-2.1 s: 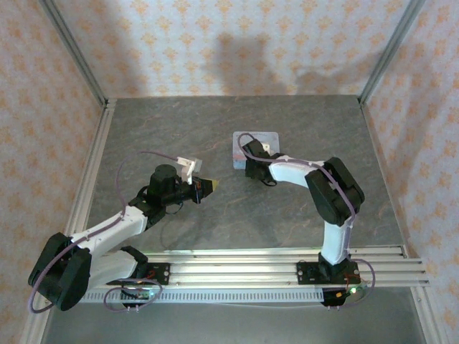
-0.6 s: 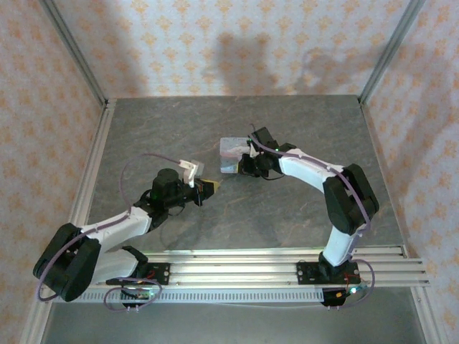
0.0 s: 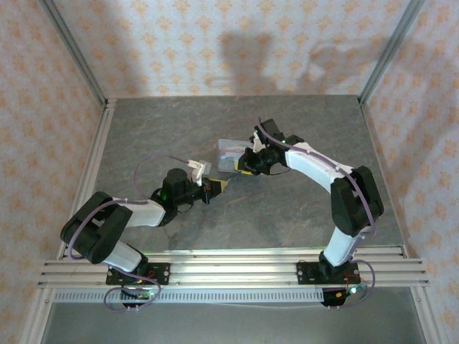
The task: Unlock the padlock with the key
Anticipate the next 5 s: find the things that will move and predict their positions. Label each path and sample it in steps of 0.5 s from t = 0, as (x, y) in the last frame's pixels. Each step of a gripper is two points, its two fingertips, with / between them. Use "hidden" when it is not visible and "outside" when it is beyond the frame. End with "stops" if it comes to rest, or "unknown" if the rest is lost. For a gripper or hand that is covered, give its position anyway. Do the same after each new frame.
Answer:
small silver key: (228, 181) (232, 173) (232, 172) (232, 172) stops
robot's left gripper: (225, 183)/(225, 183) (229, 175)/(229, 175) (229, 173)/(229, 173) (229, 172)/(229, 172) (228, 171)/(228, 172) (230, 171)/(230, 171) (229, 171)/(229, 171) (229, 171)/(230, 171) stops

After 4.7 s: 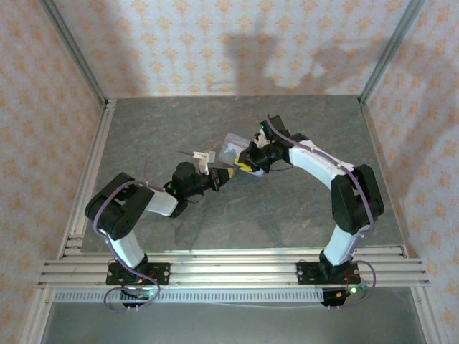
small blue padlock: (237, 167) (237, 167) (239, 167) (238, 169) (236, 171) (236, 171) (236, 172) (236, 172) (237, 174) (236, 179) (236, 182)
small silver key: (234, 170) (235, 170) (237, 168) (234, 171) (232, 173) (231, 174) (232, 175) (233, 175) (234, 177) (233, 182) (233, 185)
robot's left gripper: (232, 170)/(233, 170) (233, 171)/(233, 171) (235, 168)/(235, 168) (231, 168)/(237, 169) (220, 168)/(230, 170) (221, 174)/(230, 175) (227, 175)/(234, 176) (233, 176)/(236, 176) (235, 177)/(235, 177) (234, 186)/(234, 186) (233, 187)/(233, 187)
robot's right gripper: (238, 165)/(239, 166) (238, 165)/(240, 166) (239, 166)/(241, 167) (237, 166)/(239, 168) (237, 171)/(239, 172) (237, 171)/(239, 172) (236, 171)/(238, 173) (236, 171)/(238, 173) (238, 173)/(240, 174) (236, 181)/(238, 182) (234, 180)/(240, 184)

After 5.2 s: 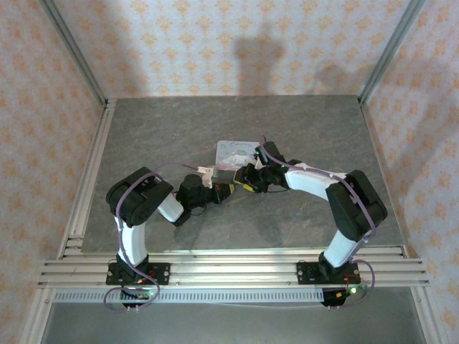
robot's right gripper: (236, 180)/(244, 185) (237, 178)/(246, 184) (233, 176)/(241, 183) (230, 175)/(238, 182) (233, 178)/(235, 180) (231, 180)/(233, 181) (231, 182)/(232, 183) (231, 185)/(232, 186) (228, 182)/(237, 189) stops

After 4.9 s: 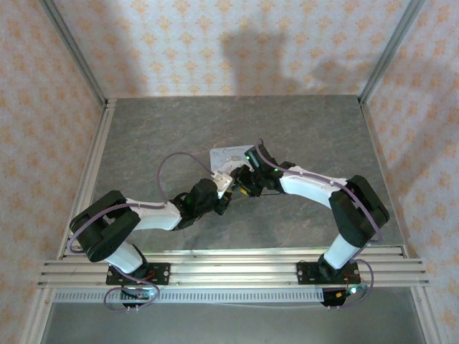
small blue padlock: (235, 187) (232, 188) (231, 188) (232, 188) (232, 187) (232, 187) (232, 186) (236, 188) (242, 186) (245, 181) (244, 178)
small silver key: (232, 191) (230, 192) (229, 193) (230, 193) (230, 193) (230, 192) (229, 192) (234, 194) (239, 191) (242, 186) (241, 183)
robot's left gripper: (230, 191)/(230, 191) (228, 191)/(229, 191) (228, 193)/(228, 193) (227, 193)/(227, 193) (227, 193)/(228, 193) (227, 193)/(228, 193) (227, 193)/(227, 194) (214, 186)/(224, 192) (205, 190)/(216, 194) (202, 192)/(213, 195) (196, 192)/(207, 196)
robot's right gripper: (231, 181)/(240, 188) (231, 189)/(232, 190) (232, 190)/(232, 191) (230, 186)/(240, 193) (230, 187)/(238, 192) (229, 186)/(234, 190) (230, 186)/(231, 187) (238, 188)/(238, 188) (243, 186)/(243, 186) (246, 179)/(246, 179) (243, 180)/(243, 181)

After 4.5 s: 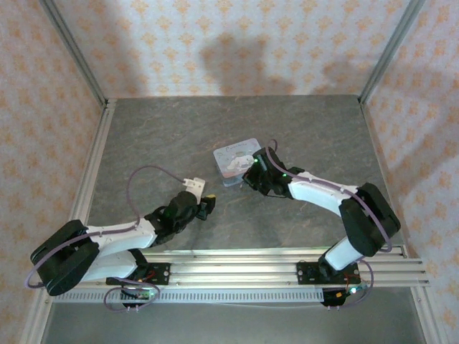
small blue padlock: (245, 181) (244, 178) (243, 176) (245, 173) (251, 169) (256, 166) hidden (306, 166) stops
small silver key: (242, 186) (241, 183) (241, 181) (242, 177) (248, 172) (252, 168) hidden (305, 170) stops
robot's left gripper: (202, 192)/(213, 196) (196, 192)/(207, 196) (193, 193)/(204, 198) (192, 194)/(203, 198) (189, 194)/(201, 198) (178, 188)/(198, 194) (182, 172)/(208, 179) (197, 175)/(222, 181) (195, 171)/(221, 178) (150, 142)/(178, 142) (140, 167)/(166, 167)
robot's right gripper: (246, 178)/(246, 179) (243, 180)/(243, 181) (246, 177)/(246, 177) (249, 171)/(249, 172) (251, 170)/(251, 171) (262, 159)/(262, 159) (289, 150)/(289, 150) (306, 162)/(309, 162) (304, 152)/(317, 154) (315, 153)/(340, 161) (320, 165)/(346, 174)

